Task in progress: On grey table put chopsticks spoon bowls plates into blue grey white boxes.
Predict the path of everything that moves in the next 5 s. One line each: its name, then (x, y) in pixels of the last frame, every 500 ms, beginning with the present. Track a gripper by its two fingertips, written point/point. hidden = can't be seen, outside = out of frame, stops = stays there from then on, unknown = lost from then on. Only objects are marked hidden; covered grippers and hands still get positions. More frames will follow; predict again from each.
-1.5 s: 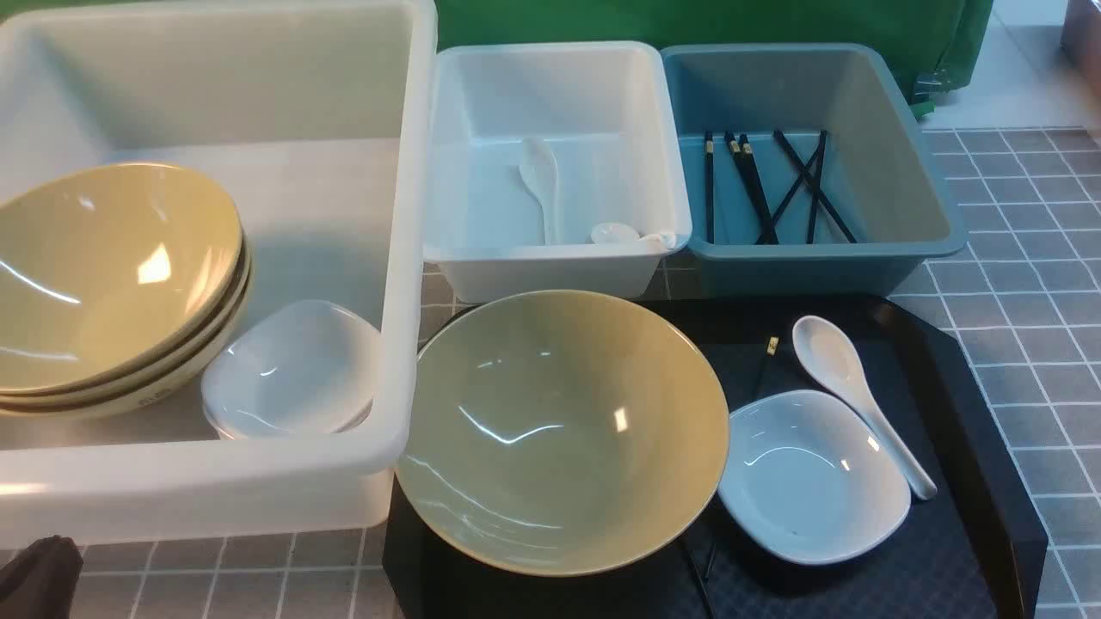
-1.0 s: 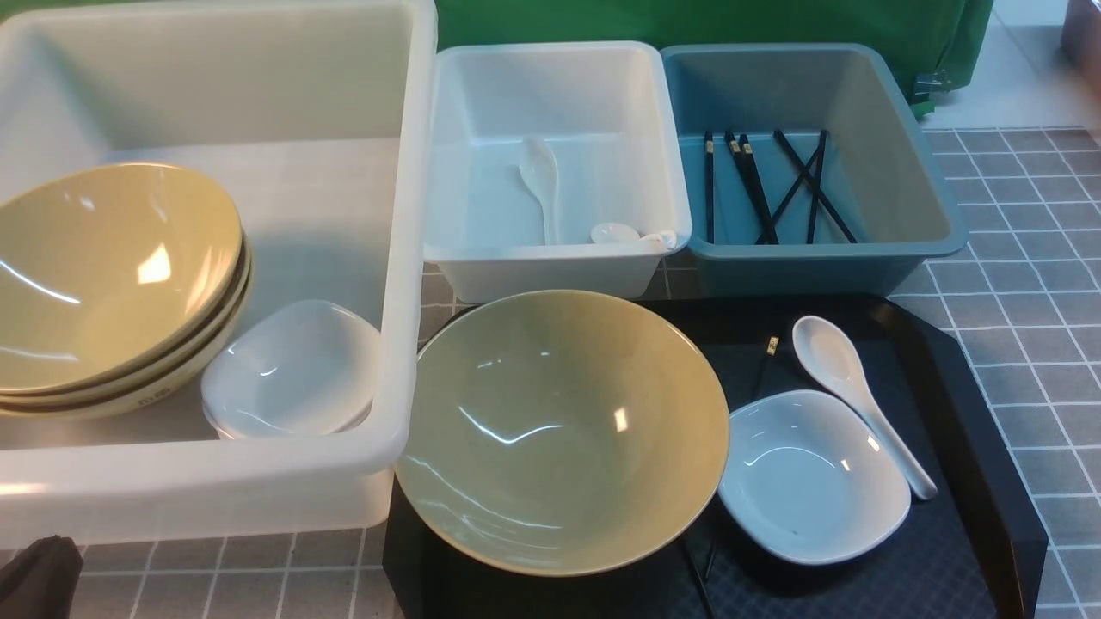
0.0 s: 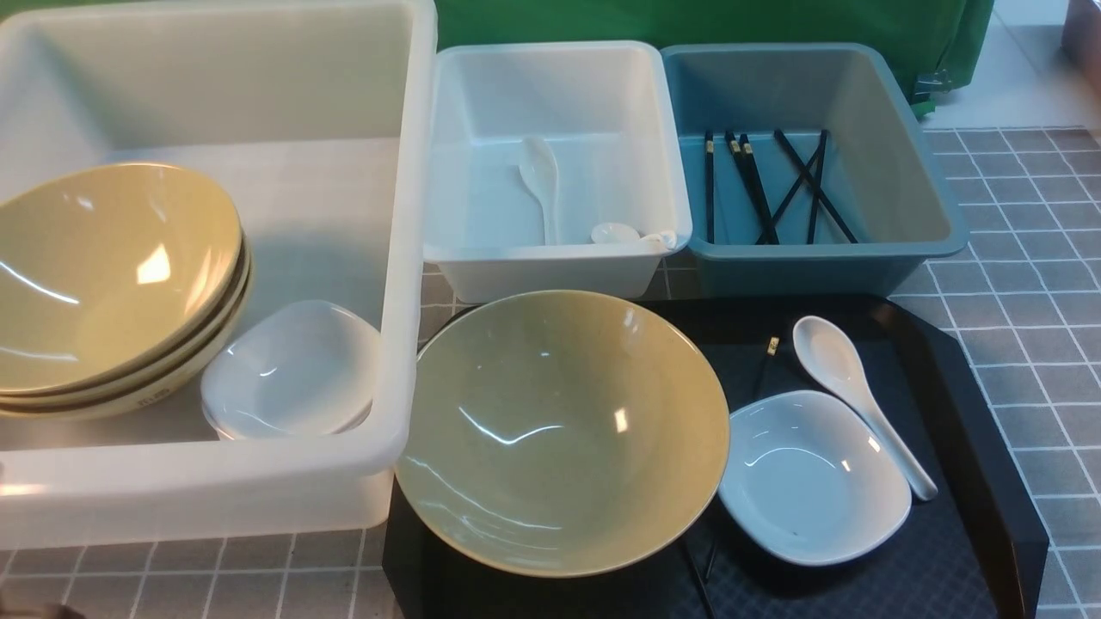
large beige bowl: (561, 432) (561, 432) (561, 432) (561, 432) (561, 432) (619, 449) (625, 447) (617, 431) (632, 430) (579, 381) (374, 240)
small white dish: (812, 476) (812, 476) (812, 476) (812, 476) (812, 476) (838, 480) (841, 481) (841, 481) (850, 483) (867, 487) (868, 488)
black chopstick with gold band: (659, 483) (659, 483) (659, 483) (659, 483) (659, 483) (702, 480) (702, 480) (702, 480) (713, 480) (728, 480) (728, 480)
robot's left gripper: outside outside outside (392, 246)/(392, 246) (621, 382)/(621, 382) (754, 471)/(754, 471) (640, 322)/(655, 336) (521, 300)/(562, 340) (535, 346)/(548, 355) (562, 337)/(565, 339) (560, 145)/(563, 147)
robot's right gripper: outside outside outside (1083, 509)/(1088, 506) (1041, 487)/(1047, 484) stops

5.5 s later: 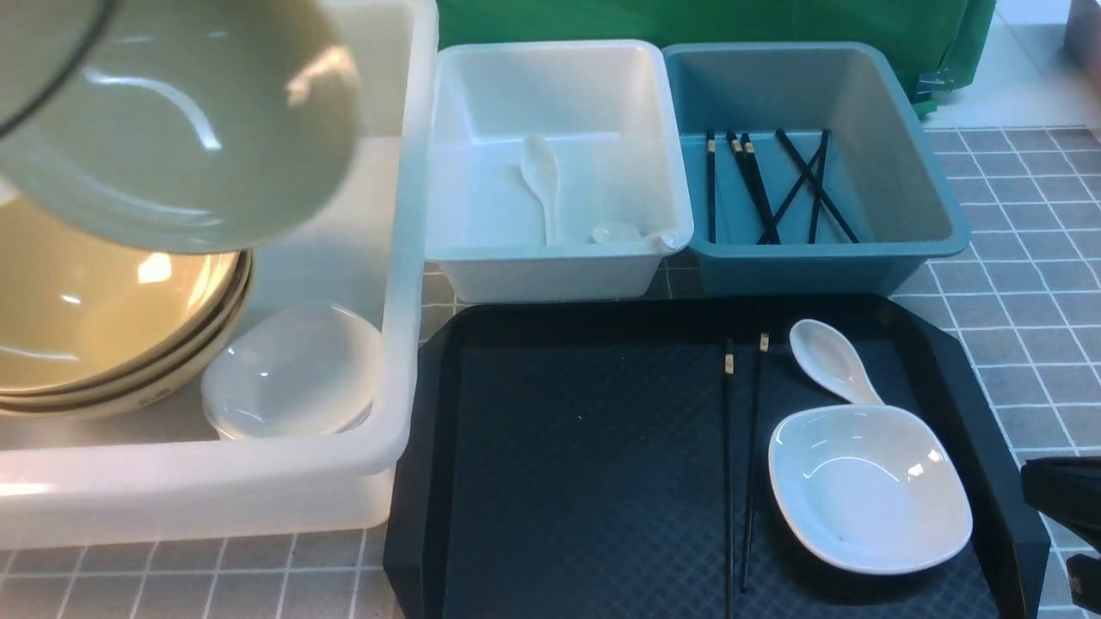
large beige bowl: (169, 100) (86, 230) (72, 267) stops
small white dish: (869, 488) (869, 488) (869, 488) (869, 488) (869, 488) (836, 471) (602, 419) (367, 367) (291, 366) stops
robot's left gripper: outside outside outside outside (174, 401)/(175, 401) (125, 429)/(125, 429) (29, 422)/(29, 422) (31, 427)/(31, 427) (33, 429)/(34, 429) (40, 426)/(40, 426) (33, 415)/(34, 415)
robot's right gripper: (1035, 486)/(1041, 483) (1035, 485)/(1041, 483) (1029, 499)/(1035, 496) (949, 515)/(994, 498) (900, 466)/(957, 453) (886, 438)/(894, 436) (496, 199)/(504, 194) (338, 285)/(346, 278) (324, 294)/(381, 241) (810, 254)/(870, 223) (828, 433)/(872, 421)

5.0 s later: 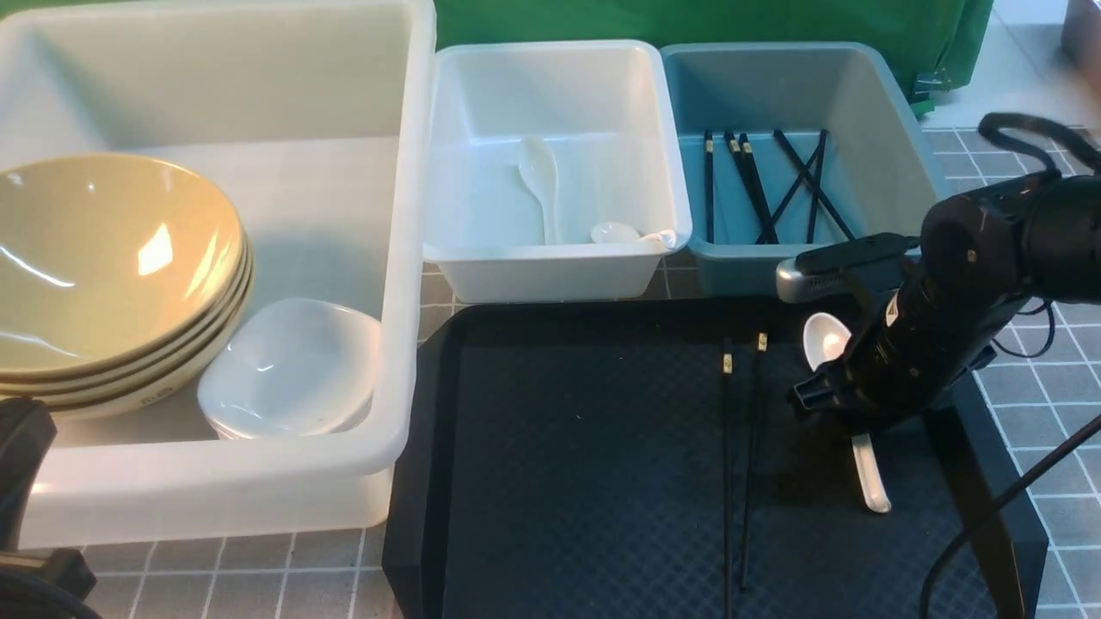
white soup spoon: (848, 404) (708, 178) (600, 80) (538, 165) (513, 175) stops
black chopstick with gold band: (752, 456) (752, 456) (752, 456) (752, 456) (759, 462) (770, 473) (789, 482) (836, 482) (883, 483) (889, 474) (865, 373)
black chopstick with gold band: (728, 480) (728, 480) (728, 480) (728, 480) (741, 474) (763, 465) (782, 457) (785, 455) stops
robot's left gripper: (33, 415)/(34, 415) (31, 412)/(32, 412) (36, 421)/(37, 421) (50, 446)/(51, 446) (37, 421)/(37, 421) stops
robot's right gripper: (828, 433)/(872, 421) (812, 353)/(824, 347) (553, 47)/(568, 41) (656, 174)/(713, 148) (713, 430)/(773, 414) (719, 433)/(733, 426) (780, 243)/(784, 241) (866, 226)/(871, 224) (879, 419)/(925, 407) (856, 415)/(881, 409) (830, 345)/(837, 342)

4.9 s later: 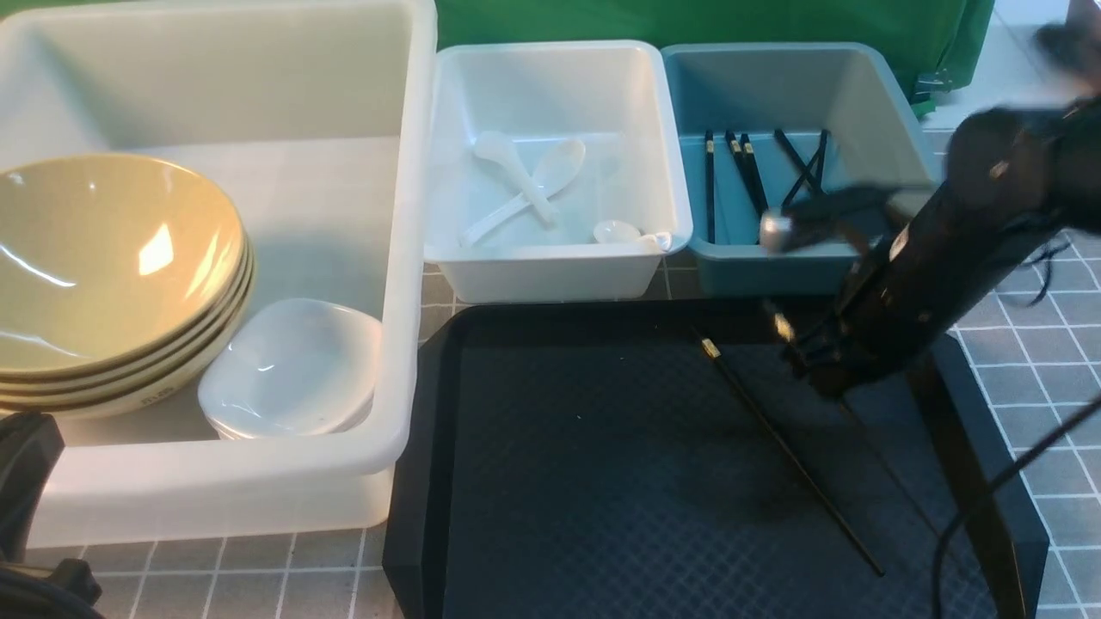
black chopstick with gold band: (872, 442) (838, 100) (809, 153) (791, 186) (791, 186) (791, 186) (791, 186) (791, 186) (791, 186) (767, 189) (764, 189)
black chopstick with gold band: (790, 452) (790, 452) (790, 452) (791, 452) (794, 451) (795, 451) (799, 446) (779, 279) (765, 196) (716, 189) (700, 189)
robot's right gripper: (822, 387)/(829, 384) outside (760, 202)/(802, 189) (714, 397)/(735, 381) (724, 358)/(726, 355) (772, 309)/(782, 303) (743, 394)/(766, 381) (708, 277)/(714, 271) outside outside (1081, 357)/(1088, 355)

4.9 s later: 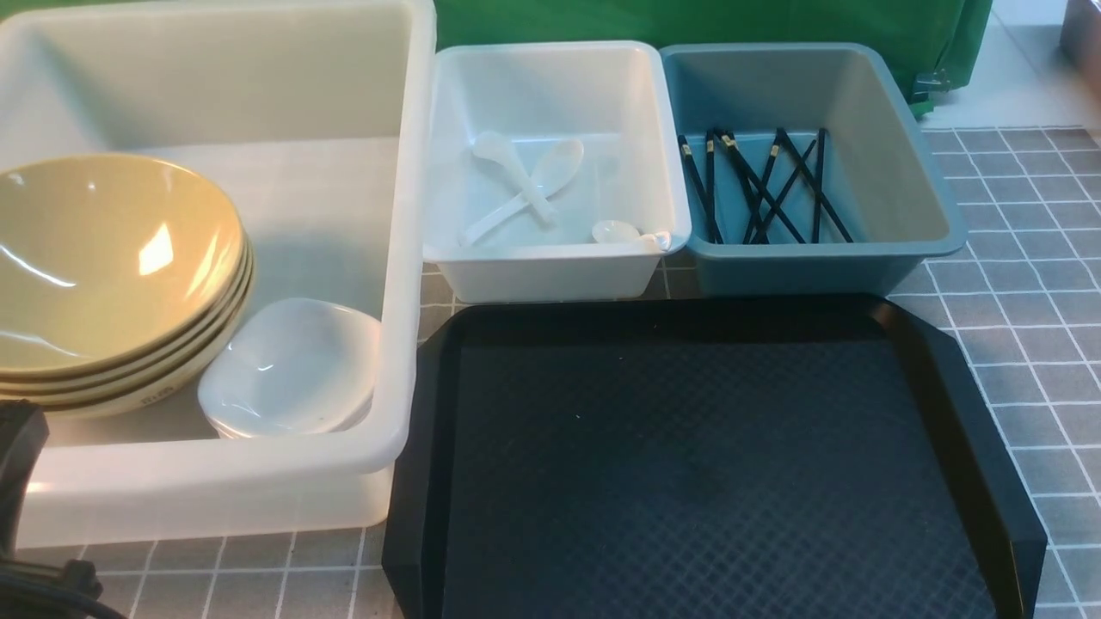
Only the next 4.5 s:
robot's left gripper: (27, 417)/(27, 417) (26, 416)/(27, 416) (26, 416)/(27, 416) (26, 416)/(27, 416) (26, 416)/(27, 416) (58, 493)/(59, 493) (103, 558)/(103, 558) stops
robot's right gripper: outside (1038, 561)/(1043, 560) outside outside outside stops

